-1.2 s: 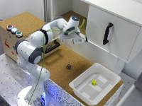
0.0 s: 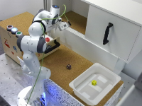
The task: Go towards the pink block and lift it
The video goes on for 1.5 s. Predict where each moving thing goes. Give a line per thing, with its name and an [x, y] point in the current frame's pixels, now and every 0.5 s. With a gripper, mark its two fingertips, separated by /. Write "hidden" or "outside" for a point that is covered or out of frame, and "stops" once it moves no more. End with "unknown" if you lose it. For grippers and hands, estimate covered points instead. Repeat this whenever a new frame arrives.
gripper: [55, 30]/[49, 33] [53, 31]/[47, 33] [52, 33]/[47, 36] [52, 35]/[47, 37]

